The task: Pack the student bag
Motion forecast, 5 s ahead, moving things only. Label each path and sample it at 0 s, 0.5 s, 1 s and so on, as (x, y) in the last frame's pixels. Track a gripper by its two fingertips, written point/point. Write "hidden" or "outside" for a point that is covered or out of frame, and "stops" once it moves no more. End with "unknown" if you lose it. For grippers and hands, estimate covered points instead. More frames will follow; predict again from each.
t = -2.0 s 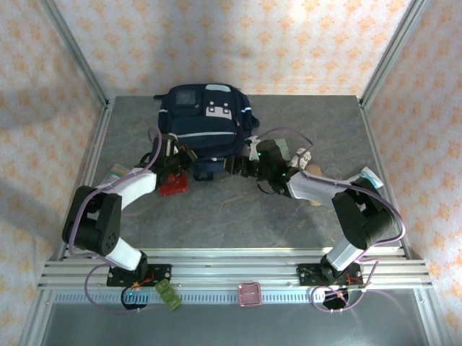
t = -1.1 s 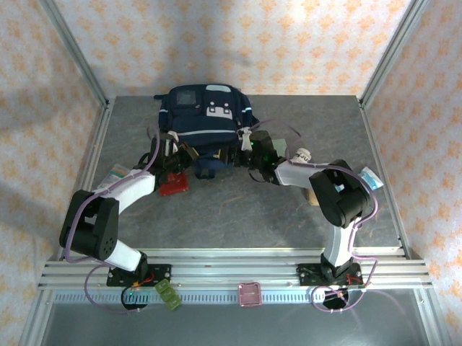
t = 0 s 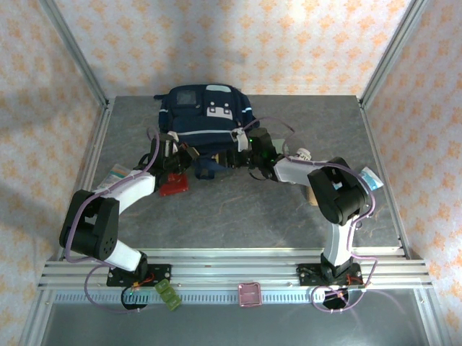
navy blue backpack: (206, 127) (206, 127) (206, 127) (207, 128) (207, 128) (215, 130) (232, 134) (222, 132) stops
green wallet: (273, 151) (274, 151) (274, 151) (274, 151) hidden hidden (279, 156) (277, 162) stops
left gripper: (199, 155)/(196, 158) (199, 155)/(196, 158) (200, 155)/(197, 158) (200, 157)/(197, 159) (200, 158)/(197, 161) (200, 159)/(198, 162) (198, 152)/(196, 156) (178, 136)/(175, 141) (189, 146)/(186, 151) (200, 157)/(197, 162) (201, 159)/(198, 164)
right gripper: (212, 156)/(214, 159) (213, 156)/(216, 162) (217, 154)/(219, 163) (234, 151)/(235, 158) (246, 141)/(246, 145) (254, 141)/(255, 145) (263, 154)/(263, 159) (237, 159)/(237, 166) (233, 160)/(233, 169) (229, 161)/(229, 172) (236, 158)/(236, 167)

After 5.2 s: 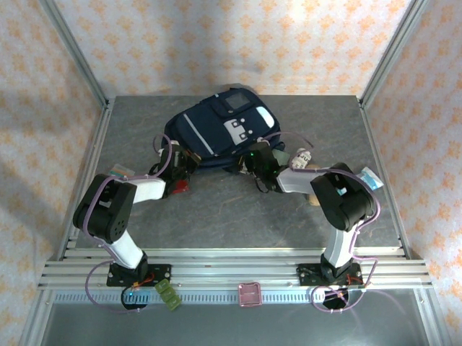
navy blue backpack: (222, 130) (220, 130) (224, 130) (231, 139) stops
green wallet: (276, 164) (276, 164) (273, 169) (257, 197) (253, 200) stops
left gripper: (201, 159)/(198, 164) (198, 158)/(196, 162) (199, 149)/(197, 153) (195, 141)/(193, 147) (199, 131)/(201, 139) (199, 124)/(203, 133) (214, 132)/(218, 142) (222, 148)/(224, 158) (222, 155)/(223, 166) (227, 152)/(224, 163) (229, 157)/(224, 165)
right gripper: (240, 157)/(240, 164) (248, 140)/(248, 147) (247, 145)/(247, 152) (236, 164)/(236, 171) (235, 151)/(235, 161) (246, 148)/(244, 160) (249, 143)/(248, 155) (254, 142)/(253, 153) (238, 132)/(237, 143) (235, 137)/(234, 147) (244, 139)/(243, 150)

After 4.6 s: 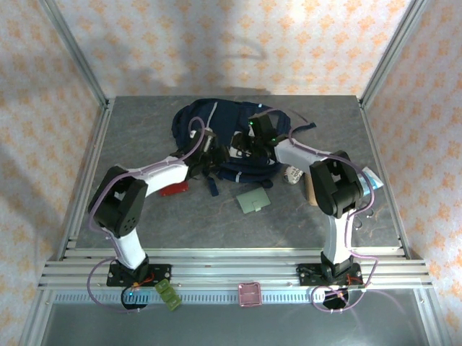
left gripper: (227, 152)/(224, 163) (230, 157)/(224, 166) (232, 162)/(224, 169) (229, 164)/(222, 170) (226, 166)/(220, 171) (223, 168)/(218, 173) (219, 169)/(216, 174) (217, 171)/(215, 175) (215, 172)/(213, 175) (217, 172)/(214, 175) (222, 171)/(218, 174)
right gripper: (235, 137)/(234, 148) (246, 140)/(245, 150) (256, 142)/(255, 152) (256, 143)/(255, 153) (256, 143)/(255, 153) (250, 144)/(249, 154) (225, 144)/(224, 154) (220, 157)/(218, 166) (218, 164)/(216, 172) (226, 162)/(224, 172) (246, 160)/(244, 170)

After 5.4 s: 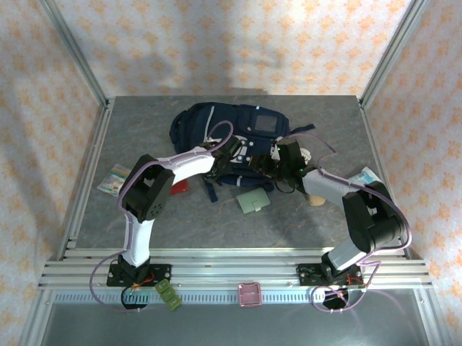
navy blue backpack: (230, 143) (230, 143) (230, 143) (229, 143) (229, 141) (234, 137) (235, 135) stops
left gripper: (226, 172)/(221, 174) (225, 172)/(220, 174) (224, 171)/(220, 174) (219, 169)/(216, 172) (203, 163)/(201, 165) (202, 158)/(199, 162) (221, 160)/(217, 165) (230, 162)/(225, 167) (232, 163)/(228, 167) (231, 165)/(228, 168) (232, 168)/(229, 171)
right gripper: (251, 157)/(249, 166) (250, 156)/(248, 165) (248, 157)/(245, 166) (241, 158)/(239, 164) (244, 156)/(243, 159) (252, 148)/(251, 152) (252, 146)/(252, 150) (253, 148)/(252, 152) (253, 148)/(253, 153) (245, 154)/(244, 159) (242, 157)/(241, 163)

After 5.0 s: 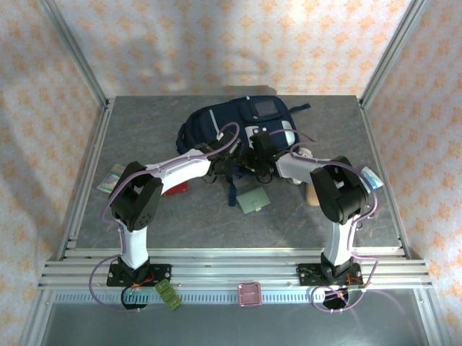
navy blue backpack: (239, 135) (238, 134) (238, 133) (237, 133) (238, 133) (238, 134) (237, 134) (235, 135) (231, 136) (228, 135) (227, 134)
left gripper: (232, 168)/(229, 171) (212, 163)/(209, 166) (233, 180)/(230, 182) (244, 171)/(240, 174) (242, 173)/(238, 176) (233, 172)/(229, 174) (224, 170)/(220, 173) (222, 172)/(218, 174) (231, 174)/(227, 177) (209, 166)/(206, 169) (216, 160)/(213, 168)
right gripper: (242, 157)/(241, 163) (240, 157)/(240, 161) (256, 148)/(256, 152) (260, 146)/(260, 152) (252, 151)/(251, 160) (250, 148)/(251, 155) (248, 144)/(250, 150) (250, 138)/(253, 142) (243, 146)/(245, 149) (240, 145)/(243, 149) (239, 135)/(242, 139)

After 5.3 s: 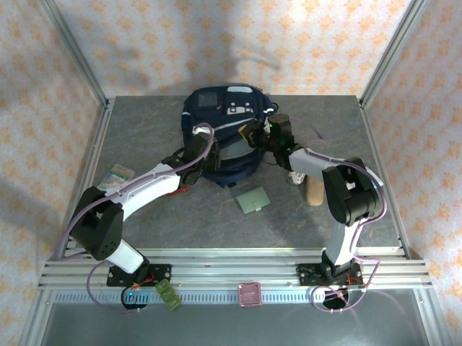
white printed case: (300, 167) (300, 167) (300, 167) (300, 167) (300, 166) (301, 166) (256, 137) (235, 142) (231, 149) (227, 152) (223, 150)
left gripper: (219, 157)/(217, 168) (231, 146)/(226, 153) (234, 137)/(230, 141) (229, 133)/(226, 137) (230, 132)/(227, 136) (231, 131)/(227, 135) (227, 128)/(223, 131) (227, 127)/(223, 130) (228, 127)/(224, 131) stops
right gripper: (239, 129)/(241, 133) (244, 125)/(246, 129) (259, 127)/(259, 134) (281, 143)/(277, 153) (289, 158)/(281, 170) (292, 166)/(284, 174) (253, 146)/(248, 155) (224, 143)/(219, 153) (232, 150)/(230, 162) (236, 150)/(235, 163) (232, 140)/(234, 150)

